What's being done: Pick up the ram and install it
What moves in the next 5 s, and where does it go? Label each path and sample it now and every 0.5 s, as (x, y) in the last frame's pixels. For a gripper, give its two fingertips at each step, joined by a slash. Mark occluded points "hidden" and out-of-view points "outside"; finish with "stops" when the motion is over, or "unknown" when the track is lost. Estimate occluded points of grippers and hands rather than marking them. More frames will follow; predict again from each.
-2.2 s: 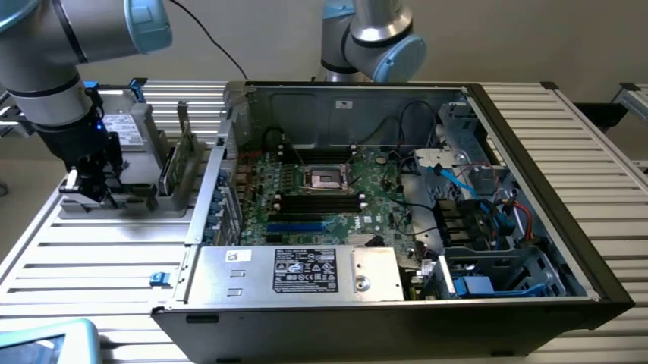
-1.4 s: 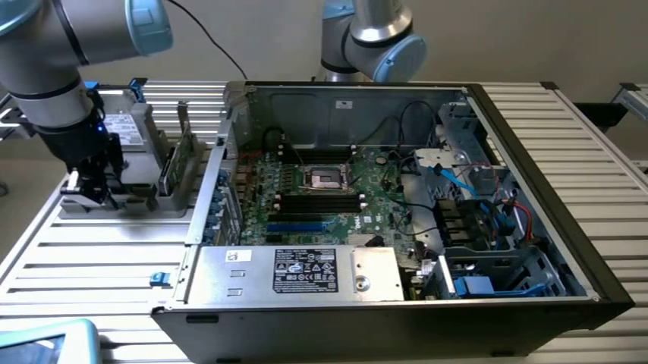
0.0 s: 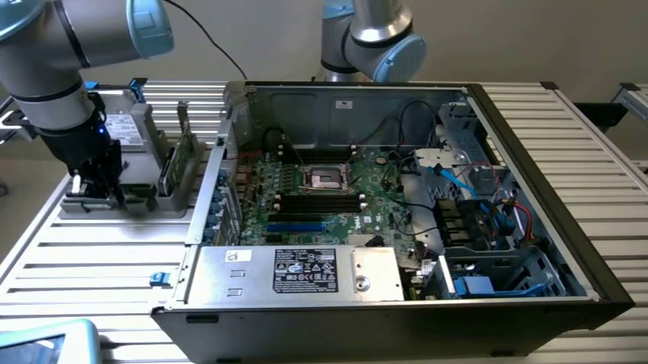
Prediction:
green RAM stick: (107, 203) (107, 202) (103, 195) (96, 187) (89, 179) (87, 168) (85, 157) (82, 146) (80, 136) (88, 125) (101, 117)
gripper: (116, 202)/(115, 203) (115, 200)/(115, 202) (111, 193)/(110, 194) (105, 184)/(104, 185) (99, 174)/(98, 176) (92, 164)/(91, 165) (85, 153)/(85, 154) (86, 141)/(85, 142) (94, 130)/(93, 131) (105, 120)/(104, 122) (118, 111)/(117, 112)

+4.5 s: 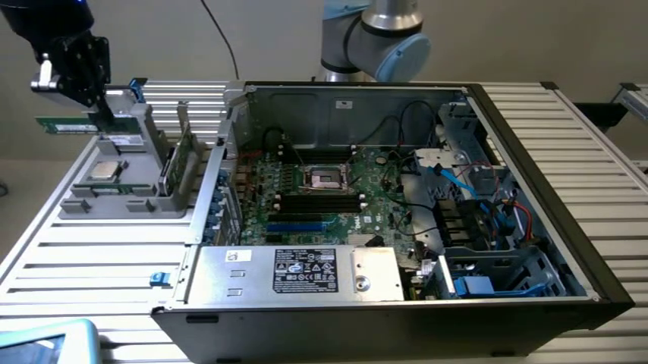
green RAM stick: (88, 125) (101, 117) (115, 109) (130, 103) (147, 102) (164, 101) (181, 100) (199, 100) (216, 100) (234, 100) (251, 101)
gripper: (105, 120)/(104, 122) (118, 111)/(117, 112) (132, 103)/(131, 105) (147, 98)/(147, 99) (164, 96)/(164, 98) (182, 96)/(182, 97) (200, 96)/(199, 97) (218, 96)/(217, 97) (235, 96)/(235, 97) (253, 96)/(252, 97) (270, 96)/(270, 97)

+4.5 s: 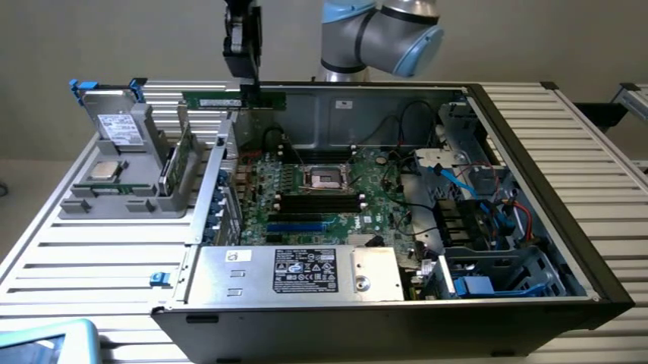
green RAM stick: (234, 100) (251, 101) (268, 102) (285, 103) (297, 103) (300, 104) (304, 104) (307, 104) (308, 105) (308, 105) (311, 109)
gripper: (253, 96)/(252, 97) (270, 96)/(270, 97) (288, 97)/(287, 99) (304, 98)/(304, 100) (319, 99)/(319, 100) (323, 98)/(323, 99) (323, 99)/(323, 100) (323, 99)/(323, 100) (323, 99)/(323, 100) (323, 101)/(323, 102) (327, 105)/(327, 106)

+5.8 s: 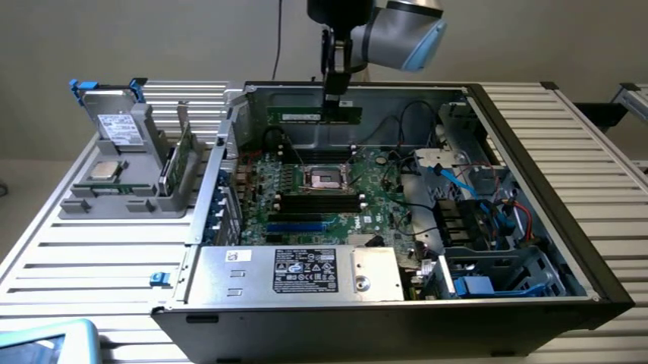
green RAM stick: (315, 115) (316, 123) (318, 129) (319, 133) (320, 138) (320, 141) (320, 146) (321, 152) (322, 158) (322, 163) (322, 168)
gripper: (330, 111)/(330, 112) (331, 119)/(331, 120) (333, 124)/(333, 126) (333, 129)/(333, 130) (335, 133)/(335, 134) (335, 137)/(335, 138) (335, 145)/(335, 146) (335, 151)/(335, 152) (335, 156)/(336, 157) (335, 161)/(335, 162) (335, 165)/(335, 166)

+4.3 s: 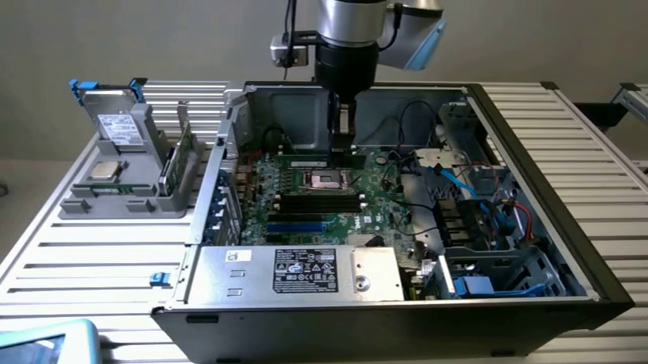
green RAM stick: (322, 162) (322, 166) (322, 170) (322, 174) (322, 178) (322, 181) (322, 184) (322, 186) (322, 189) stops
gripper: (335, 159)/(335, 160) (335, 163)/(335, 165) (335, 168)/(335, 169) (335, 172)/(335, 173) (335, 176)/(335, 177) (334, 180)/(334, 182) (334, 184)/(334, 186) stops

